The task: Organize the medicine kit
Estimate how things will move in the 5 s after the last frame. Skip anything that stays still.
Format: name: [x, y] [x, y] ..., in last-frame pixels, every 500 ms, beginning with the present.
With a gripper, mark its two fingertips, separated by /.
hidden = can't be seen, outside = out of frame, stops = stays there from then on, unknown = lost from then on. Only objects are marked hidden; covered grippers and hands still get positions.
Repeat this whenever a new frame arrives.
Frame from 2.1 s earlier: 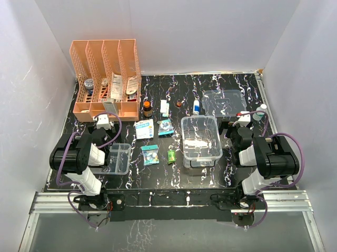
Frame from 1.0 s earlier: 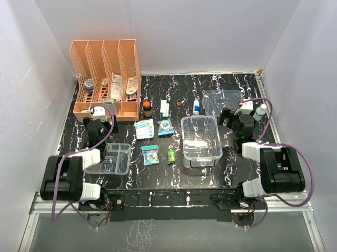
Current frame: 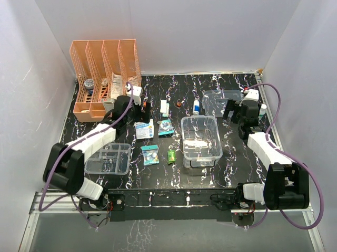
brown bottle with orange cap: [147, 109] hidden hidden hidden hidden hidden hidden [175, 100] [184, 121] hidden hidden
robot's left gripper: [135, 109]/[150, 113] [145, 105]/[160, 109] [144, 107]/[159, 110] [145, 110]/[160, 113] [148, 108]/[161, 111] [149, 108]/[155, 109] [154, 106]/[160, 108] [169, 97]/[174, 100] [188, 120]/[192, 125] [188, 125]/[189, 131] [196, 127]/[196, 133]
robot's right gripper: [227, 111]/[245, 114] [228, 110]/[246, 114] [228, 111]/[246, 115] [228, 114]/[245, 118] [228, 114]/[246, 118] [228, 115]/[246, 119] [228, 116]/[246, 120] [233, 107]/[250, 113] [238, 102]/[256, 109] [240, 103]/[258, 110] [241, 104]/[259, 112]

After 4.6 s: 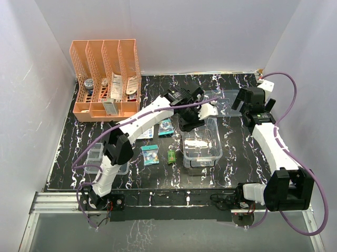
robot's left gripper: [189, 124]/[190, 131] [196, 128]/[196, 135] [191, 135]/[191, 142] [192, 131]/[192, 143] [199, 119]/[200, 133] [194, 93]/[204, 109] [170, 92]/[182, 104] [164, 92]/[176, 103] [163, 98]/[175, 108] stops
robot's right gripper: [240, 104]/[258, 111] [240, 105]/[259, 112] [242, 103]/[261, 111] [242, 106]/[260, 114] [242, 107]/[260, 115] [244, 115]/[262, 123] [249, 115]/[267, 122] [249, 115]/[266, 121] [251, 113]/[268, 119] [250, 112]/[266, 118] [251, 110]/[267, 115]

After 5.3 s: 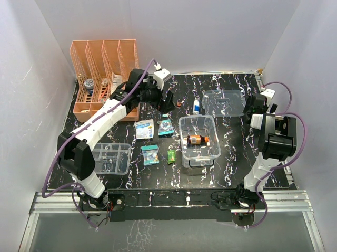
white bottle with green label: hidden hidden hidden hidden hidden hidden hidden hidden [203, 130] [200, 135] [197, 140]
robot's right gripper: [253, 110]/[267, 115] [256, 111]/[265, 115] [257, 111]/[263, 114] [257, 108]/[264, 111] [245, 113]/[253, 115] [226, 108]/[234, 108] [205, 116]/[213, 116] [197, 120]/[205, 122] [199, 127]/[206, 131] [196, 132]/[202, 137] [194, 138]/[200, 144]

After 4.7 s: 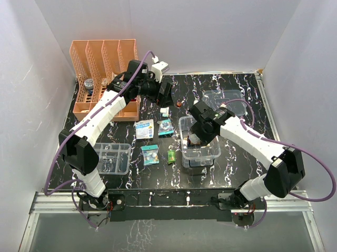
white bottle with green label: [198, 138] [197, 142] [195, 146] [195, 148] stops
robot's left gripper: [161, 95]/[173, 103] [162, 94]/[174, 102] [162, 94]/[174, 102] [162, 94]/[174, 102] [162, 95]/[174, 103] [162, 95]/[174, 103] [159, 99]/[171, 106] [153, 122]/[165, 124] [156, 136]/[168, 135] [158, 145]/[168, 145] [162, 152]/[173, 152]
robot's right gripper: [195, 134]/[201, 140] [194, 140]/[199, 146] [193, 144]/[198, 150] [191, 144]/[195, 150] [189, 142]/[195, 151] [188, 133]/[194, 141] [191, 110]/[198, 118] [210, 92]/[224, 104] [207, 85]/[224, 93] [211, 90]/[228, 97] [215, 96]/[231, 103]

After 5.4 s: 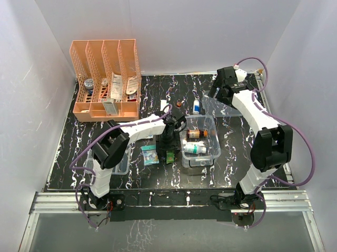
small green box: [170, 156] [170, 157] [168, 156] [165, 147] [162, 126] [174, 121] [187, 131] [196, 148] [193, 150] hidden hidden
robot's left gripper: [165, 156]/[175, 155] [167, 157]/[173, 157] [167, 157]/[171, 157] [163, 149]/[167, 149] [162, 124]/[166, 125] [175, 115]/[179, 117] [193, 130]/[196, 133] [201, 144]/[203, 148] [197, 148]/[199, 152] [193, 152]/[195, 158] [194, 149]/[196, 158]
robot's right gripper: [215, 96]/[231, 104] [215, 95]/[231, 103] [215, 97]/[230, 105] [214, 97]/[230, 105] [213, 96]/[229, 104] [215, 93]/[231, 101] [224, 96]/[239, 105] [230, 99]/[245, 110] [235, 101]/[249, 112] [239, 100]/[252, 112] [242, 100]/[255, 112]

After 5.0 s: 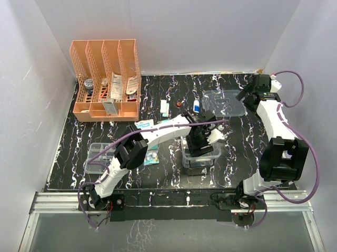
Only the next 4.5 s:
white and blue sachet: [144, 129] [144, 129] [144, 129] [144, 129] [144, 130] [144, 132] [147, 128] [167, 113] [193, 133] [199, 141]
robot's left gripper: [193, 150]/[196, 158] [200, 136]/[204, 146] [150, 111]/[164, 117] [137, 125]/[154, 124] [137, 129]/[153, 126] [138, 133]/[150, 131] [142, 131]/[146, 131] [169, 107]/[173, 109] [194, 128]/[197, 133] [200, 137]/[203, 142]
robot's right gripper: [242, 100]/[255, 112] [241, 99]/[256, 110] [241, 92]/[257, 102] [216, 91]/[234, 96] [214, 91]/[232, 95] [215, 91]/[233, 96] [215, 93]/[233, 97] [221, 91]/[239, 97] [234, 91]/[252, 99] [239, 93]/[257, 101]

